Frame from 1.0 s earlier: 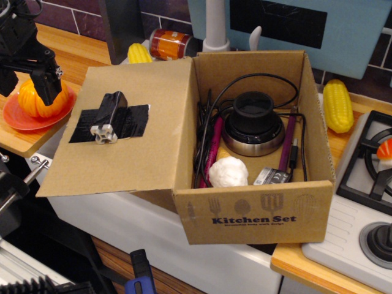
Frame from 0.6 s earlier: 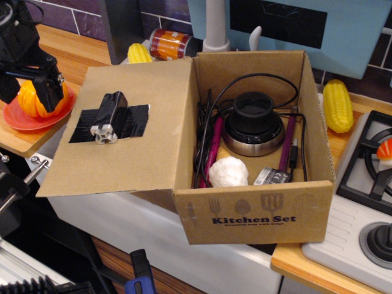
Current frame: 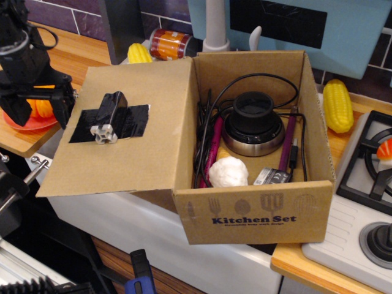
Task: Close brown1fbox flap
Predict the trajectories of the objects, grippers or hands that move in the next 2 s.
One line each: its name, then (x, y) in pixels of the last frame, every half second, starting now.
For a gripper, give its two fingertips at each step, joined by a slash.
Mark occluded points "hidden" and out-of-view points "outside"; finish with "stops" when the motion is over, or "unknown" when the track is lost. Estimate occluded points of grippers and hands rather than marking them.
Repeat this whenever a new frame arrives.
brown cardboard box flap: (124, 129) (128, 125) (146, 109) (157, 89) (225, 90)
brown Kitchen Set box: (254, 148) (260, 147) (278, 147) stops
black robot gripper: (21, 126)/(66, 129) (32, 126)/(71, 120) (45, 100)/(82, 90) (57, 54)/(97, 47) (124, 48)/(172, 52)

